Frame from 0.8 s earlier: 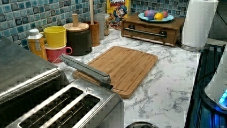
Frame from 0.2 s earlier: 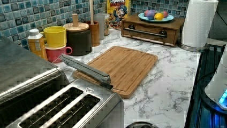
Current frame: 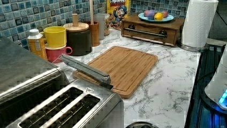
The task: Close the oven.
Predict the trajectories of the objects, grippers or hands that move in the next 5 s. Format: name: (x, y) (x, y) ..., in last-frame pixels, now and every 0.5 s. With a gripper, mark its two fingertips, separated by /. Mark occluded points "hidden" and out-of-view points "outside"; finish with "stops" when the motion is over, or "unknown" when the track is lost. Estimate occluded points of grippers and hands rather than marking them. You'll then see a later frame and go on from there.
glass oven door with gray handle: (79, 72) (79, 72) (79, 72) (79, 72) (79, 72) (79, 72) (79, 72) (79, 72) (75, 69) (69, 65) (64, 61)
black robot gripper: outside outside (100, 30)/(103, 30) (98, 46)/(101, 47) (94, 52)/(98, 53) (94, 64)/(97, 65) (90, 69)/(93, 70) (85, 74)/(89, 75) (78, 70)/(82, 71) (70, 65)/(74, 66) (62, 59)/(66, 60)

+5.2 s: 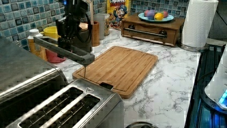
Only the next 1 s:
glass oven door with gray handle: (62, 59) (51, 59) (46, 58)
black robot gripper: (59, 57)/(62, 58) (46, 57)/(50, 58) (30, 50)/(34, 51)

